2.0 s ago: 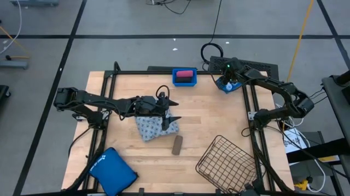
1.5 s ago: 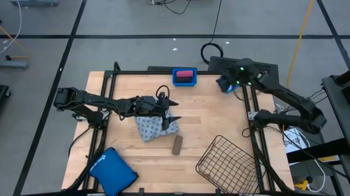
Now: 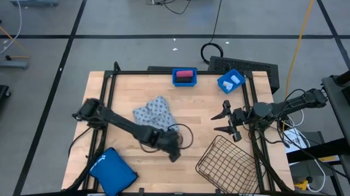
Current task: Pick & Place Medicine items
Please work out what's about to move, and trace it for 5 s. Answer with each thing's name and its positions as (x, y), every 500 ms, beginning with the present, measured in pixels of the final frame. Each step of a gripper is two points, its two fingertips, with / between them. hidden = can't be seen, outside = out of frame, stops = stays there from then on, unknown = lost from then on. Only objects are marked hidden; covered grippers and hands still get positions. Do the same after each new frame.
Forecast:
brown bandage roll: (177, 145) (177, 146) (176, 147) (176, 126) (176, 90) (182, 74) (186, 77) stops
robot's left gripper: (173, 142)/(179, 151) (174, 139)/(182, 146) (174, 143)/(178, 147) (183, 135)/(184, 138) (181, 78)/(182, 82) (184, 70)/(185, 73) (187, 76)/(187, 79) (186, 72)/(187, 79) (183, 68)/(185, 76) (167, 73)/(169, 81) (149, 97)/(152, 102)
robot's right gripper: (214, 128)/(212, 119) (213, 128)/(211, 119) (213, 128)/(211, 119) (213, 128)/(211, 120) (211, 121)/(210, 112) (209, 111)/(210, 103) (209, 101)/(211, 93) stops

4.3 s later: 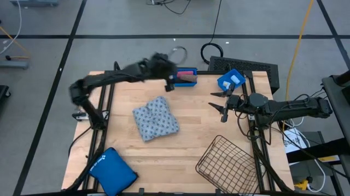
robot's left gripper: (177, 67)/(179, 76) (156, 88)/(157, 94) (145, 111)/(148, 117) (139, 122)/(143, 126) (139, 122)/(142, 127) (140, 121)/(143, 126) (146, 116)/(149, 122) (148, 114)/(152, 120) (131, 115)/(135, 116) (135, 120)/(140, 119) (145, 119)/(150, 118)
robot's right gripper: (209, 101)/(211, 93) (209, 101)/(211, 93) (191, 107)/(192, 99) (174, 113)/(175, 107) (168, 115)/(170, 110) (165, 120)/(168, 115) (159, 121)/(162, 117) stops

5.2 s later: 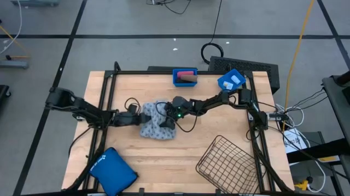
light blue patterned fabric pad: (158, 120) (159, 120) (159, 112) (158, 106) (157, 103) (157, 102) (154, 104) (152, 105) (153, 106) stops
robot's left gripper: (149, 119)/(153, 117) (155, 120)/(155, 120) (154, 114)/(154, 114) (146, 109)/(146, 110) (146, 108)/(145, 109) (146, 109)/(146, 110) (145, 116)/(145, 117) (145, 123)/(145, 125) (147, 117)/(147, 118) (147, 116)/(147, 117) (151, 118)/(150, 120)
robot's right gripper: (159, 124)/(160, 118) (159, 123)/(161, 117) (165, 117)/(166, 111) (170, 106)/(171, 98) (174, 108)/(174, 97) (164, 109)/(166, 98) (153, 109)/(154, 98) (157, 119)/(153, 107) (155, 123)/(152, 110) (153, 120)/(151, 107) (153, 118)/(152, 110)

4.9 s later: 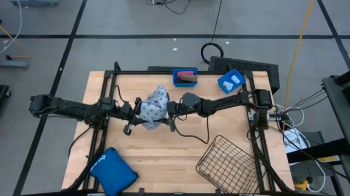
light blue patterned fabric pad: (154, 108) (154, 108) (165, 112) (197, 137) (225, 164) (233, 171) (232, 172) (232, 171) (230, 169) (227, 167) (226, 164)
robot's left gripper: (151, 119)/(150, 120) (150, 112)/(149, 117) (137, 98)/(137, 103) (136, 89)/(138, 93) stops
robot's right gripper: (153, 118)/(151, 108) (153, 116)/(153, 114) (163, 119)/(162, 117) (195, 142)/(194, 140) (225, 168)/(225, 166) (228, 175)/(228, 174) (226, 176)/(227, 172) (227, 175)/(228, 172) (227, 172)/(227, 169) (222, 168)/(223, 165) (224, 166)/(224, 163)

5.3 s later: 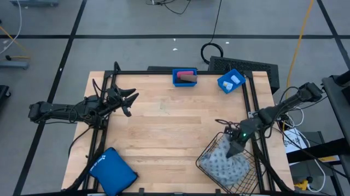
light blue patterned fabric pad: (225, 163) (225, 157) (224, 151) (221, 152) (222, 154) stops
robot's left gripper: (137, 89)/(139, 93) (138, 90)/(139, 93) (138, 90)/(140, 94) (138, 90)/(140, 94) (138, 90)/(140, 94) (138, 90)/(140, 94) (138, 90)/(140, 94) (138, 91)/(140, 95) (130, 94)/(132, 97) (135, 99)/(136, 102) (135, 99)/(136, 102)
robot's right gripper: (226, 157)/(227, 155) (224, 141)/(223, 138) (223, 147)/(216, 139) (217, 154)/(210, 145) (213, 155)/(212, 154) (215, 152)/(215, 152) (216, 150)/(216, 150) (233, 149)/(233, 149) (224, 141)/(224, 141) (222, 107)/(222, 106) (220, 94)/(221, 94)

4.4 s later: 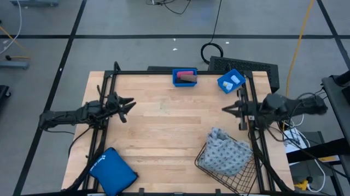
robot's right gripper: (222, 110)/(222, 110) (219, 97)/(219, 97) (221, 94)/(221, 94) (224, 98)/(224, 98) (222, 101)/(222, 101) stops

